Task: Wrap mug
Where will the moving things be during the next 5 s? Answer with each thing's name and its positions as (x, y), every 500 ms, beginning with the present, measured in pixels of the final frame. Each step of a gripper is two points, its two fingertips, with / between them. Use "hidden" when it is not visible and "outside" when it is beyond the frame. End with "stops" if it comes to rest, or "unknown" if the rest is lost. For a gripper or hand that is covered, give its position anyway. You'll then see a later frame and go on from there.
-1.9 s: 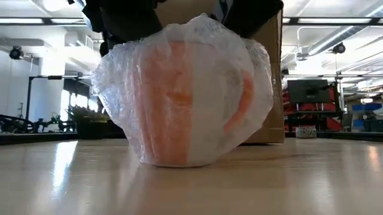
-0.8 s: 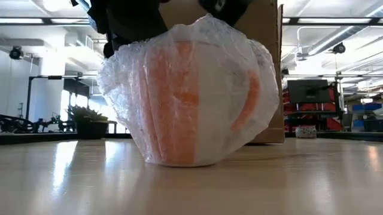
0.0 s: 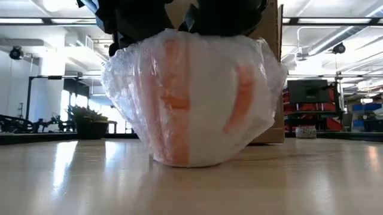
orange and white mug: (197, 102) (200, 102) (199, 102) (202, 100) (208, 99) (206, 99) (206, 99) (207, 101) (207, 102) (208, 104) (210, 105)
clear bubble wrap: (193, 96) (193, 94) (194, 94) (197, 93) (202, 92) (200, 92) (197, 92) (195, 94) (193, 96) (204, 98) (216, 100)
left gripper: (177, 51)/(141, 67) (174, 50)/(139, 66) (174, 50)/(139, 66) (184, 47)/(146, 63) (187, 47)/(151, 63) (183, 47)/(148, 63) (184, 47)/(148, 63) (187, 47)/(150, 63) (190, 48)/(152, 63) (191, 42)/(140, 61) (192, 37)/(129, 59)
right gripper: (205, 61)/(184, 48) (221, 39)/(208, 29) (225, 55)/(203, 43) (227, 56)/(205, 44) (235, 44)/(212, 33) (253, 45)/(235, 27) (250, 47)/(234, 28) (234, 50)/(218, 32) (218, 53)/(202, 36) (222, 55)/(202, 34) (225, 58)/(201, 32)

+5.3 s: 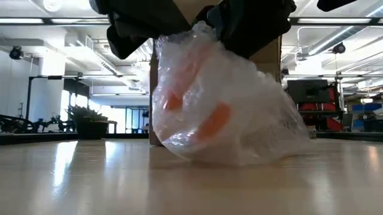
orange and white mug: (211, 106) (209, 105) (211, 110) (212, 115) (209, 115) (215, 113) (220, 111) (226, 109) (227, 110) stops
clear bubble wrap: (223, 102) (221, 99) (218, 104) (221, 103) (217, 109) (223, 106) (228, 103) (233, 100) (234, 100) (236, 100) (239, 103)
left gripper: (193, 33)/(122, 58) (189, 37)/(121, 61) (188, 44)/(120, 63) (186, 33)/(119, 54) (171, 96)/(163, 94) (182, 88)/(154, 86) (192, 80)/(146, 78) (202, 72)/(138, 70) (203, 71)/(139, 71) stops
right gripper: (227, 60)/(201, 31) (237, 50)/(220, 30) (223, 46)/(209, 33) (247, 45)/(232, 32) (245, 75)/(230, 55) (239, 73)/(222, 57) (233, 71)/(214, 60) (226, 69)/(206, 62) (238, 50)/(221, 43) (250, 41)/(232, 34) (263, 67)/(229, 61)

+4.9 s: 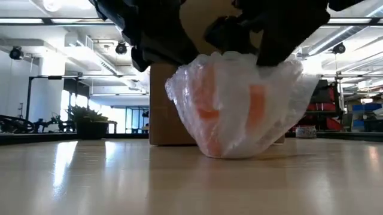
brown cardboard box: (217, 70) (217, 70) (217, 70) (214, 71) (209, 73) stops
left gripper: (203, 69)/(141, 72) outside outside outside outside outside (103, 0)/(88, 19) (108, 41)/(80, 71) (107, 36)/(78, 71) (109, 49)/(78, 76) (105, 58)/(75, 83)
right gripper: (263, 67)/(229, 61) outside outside outside outside outside (279, 0)/(295, 10) (286, 35)/(307, 56) (294, 45)/(311, 69) (296, 59)/(315, 85) (300, 56)/(317, 85)

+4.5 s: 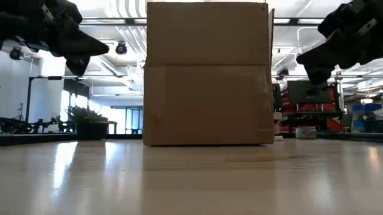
left gripper: (109, 49)/(78, 76) (105, 58)/(75, 83) (100, 66)/(72, 90) (96, 70)/(70, 95) (98, 59)/(71, 89) (93, 48)/(73, 81) (92, 48)/(73, 81) (92, 48)/(73, 81) (92, 48)/(73, 81) (92, 48)/(73, 81) (93, 51)/(73, 83)
right gripper: (296, 59)/(315, 85) (300, 56)/(317, 85) (303, 54)/(319, 84) (306, 52)/(321, 85) (305, 57)/(320, 86) (305, 58)/(320, 87) (305, 58)/(320, 87) (305, 56)/(320, 85) (304, 51)/(320, 80) (302, 53)/(320, 81) (302, 54)/(320, 80)

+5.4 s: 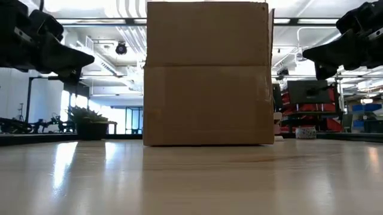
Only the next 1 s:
left gripper: (95, 59)/(72, 86) (96, 70)/(72, 91) (96, 78)/(73, 96)

